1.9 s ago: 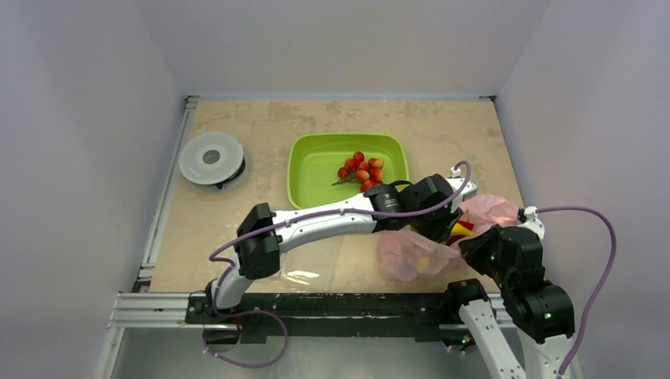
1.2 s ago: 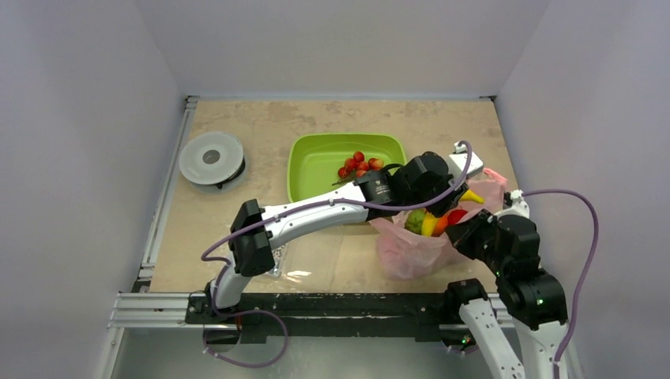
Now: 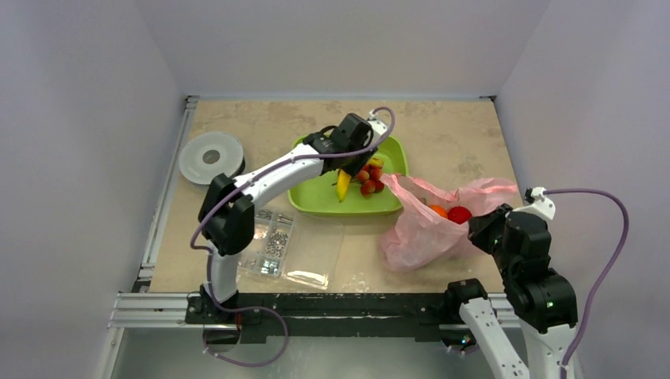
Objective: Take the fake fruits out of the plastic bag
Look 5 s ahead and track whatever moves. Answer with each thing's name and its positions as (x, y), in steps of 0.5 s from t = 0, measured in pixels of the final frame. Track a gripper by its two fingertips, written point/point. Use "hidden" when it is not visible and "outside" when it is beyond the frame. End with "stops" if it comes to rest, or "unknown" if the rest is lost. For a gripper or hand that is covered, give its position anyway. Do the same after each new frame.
yellow banana: (353, 175) (342, 189) (325, 198) hidden hidden (325, 198) (325, 198) (325, 198) hidden (325, 198) (325, 198)
green star fruit: hidden hidden hidden hidden hidden hidden hidden hidden (441, 197) (394, 168) hidden
robot's left gripper: (353, 162)/(359, 168) (343, 170)/(358, 189) (358, 148)/(377, 165) (440, 187)/(447, 197) (434, 222)/(441, 229) (427, 233)/(440, 245) (419, 242)/(437, 258) (424, 246)/(435, 255) (440, 208)/(450, 216) (371, 156)/(385, 167) (315, 168)/(329, 174)

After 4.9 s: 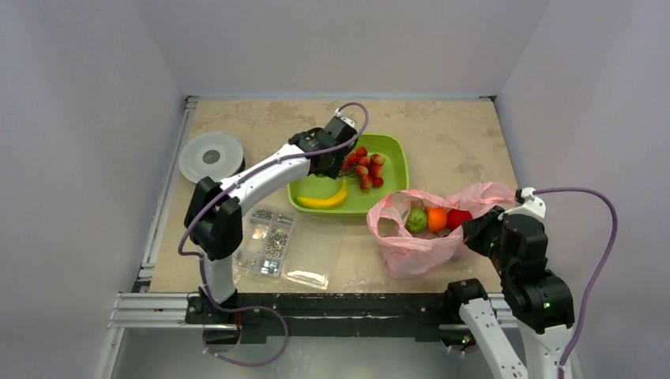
pink plastic bag: (432, 228) (432, 228) (432, 228) (431, 227) (429, 229) (425, 232) (420, 236) (420, 237) (425, 233) stops
small dark purple fruit: hidden hidden hidden hidden hidden hidden hidden hidden hidden (423, 205) (395, 197)
bright red apple: (459, 219) (459, 219) (459, 219) (459, 219) (460, 220) hidden hidden hidden hidden (447, 225) (446, 225)
robot's left gripper: (316, 165)/(330, 171) (309, 185)/(332, 192) (349, 161)/(365, 167) (431, 214)/(437, 220) (439, 238)/(445, 243) (427, 245)/(431, 249) (405, 248)/(416, 264) (406, 251)/(412, 260) (421, 244)/(429, 254) (434, 196)/(442, 204) (396, 169)/(406, 177)

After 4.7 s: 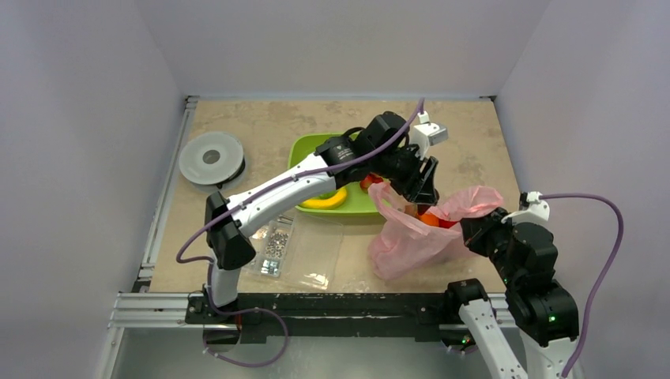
small dark purple fruit: (423, 205) (369, 189) (335, 181) (340, 187) hidden hidden hidden (340, 186) stops
robot's left gripper: (427, 192)/(436, 200) (349, 155)/(361, 162) (326, 176)/(340, 183) (334, 172)/(355, 180) (413, 167)/(422, 184) (419, 214)/(423, 221) (428, 238)/(430, 241) (439, 244)/(441, 247) (399, 247)/(403, 255) (382, 232)/(391, 250) (378, 232)/(388, 254)

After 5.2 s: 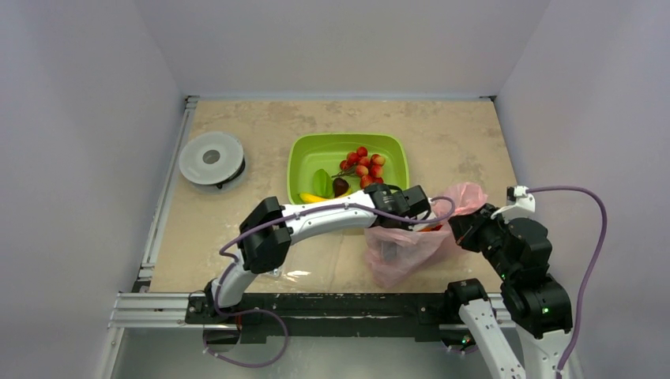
bright red apple: (436, 228) hidden (439, 223) (441, 219) (443, 216) (446, 220) (447, 223) (446, 227) hidden hidden (430, 235)
robot's left gripper: (378, 235)/(389, 259) (370, 237)/(379, 261) (390, 234)/(399, 253) (421, 219)/(432, 234) (418, 219)/(430, 233) (402, 234)/(415, 248) (400, 226)/(418, 248) (424, 240)/(430, 249) (410, 242)/(422, 265) (414, 248)/(428, 270) (411, 247)/(422, 262)
robot's right gripper: (451, 218)/(451, 218) (450, 219)/(450, 219) (450, 219)/(450, 219) (450, 219)/(450, 219) (451, 221)/(451, 221) (444, 234)/(444, 234) stops

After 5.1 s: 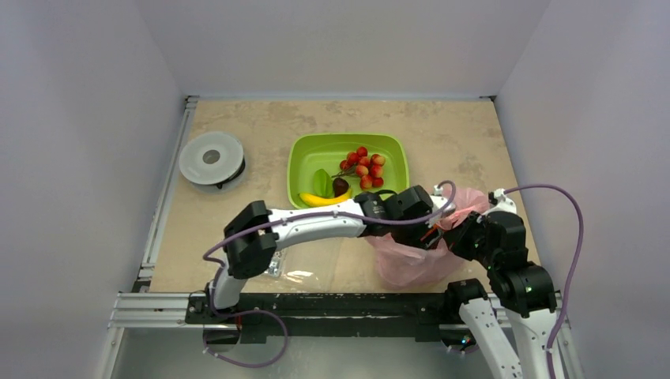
bright red apple: (430, 235) (410, 206) (366, 182) (337, 187) (334, 191) (333, 189) hidden (334, 191) stops
robot's left gripper: (413, 240)/(424, 255) (412, 199)/(424, 211) (348, 163)/(367, 167) (330, 183)/(348, 190) (326, 173)/(350, 182) (391, 179)/(404, 192) (424, 240)/(428, 245) (427, 233)/(438, 242) (432, 234)/(445, 245) (435, 237)/(454, 251) (433, 238)/(450, 250)

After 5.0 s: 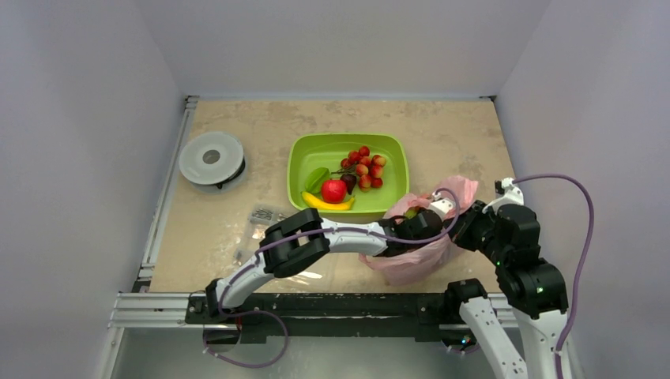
dark red apple: hidden hidden hidden hidden (431, 220) (412, 181) (394, 158) (312, 158) (312, 161) (311, 164) (310, 167)
bumpy round green fruit: (412, 217) hidden hidden hidden hidden (412, 230) stops
robot's left gripper: (433, 237)/(450, 249) (425, 238)/(441, 252) (426, 233)/(441, 249) (413, 227)/(427, 244) (414, 222)/(428, 240) (406, 181)/(422, 192) (339, 154)/(360, 162) (301, 154)/(319, 163) (303, 155)/(319, 167) (300, 157)/(323, 173) (352, 159)/(368, 167)

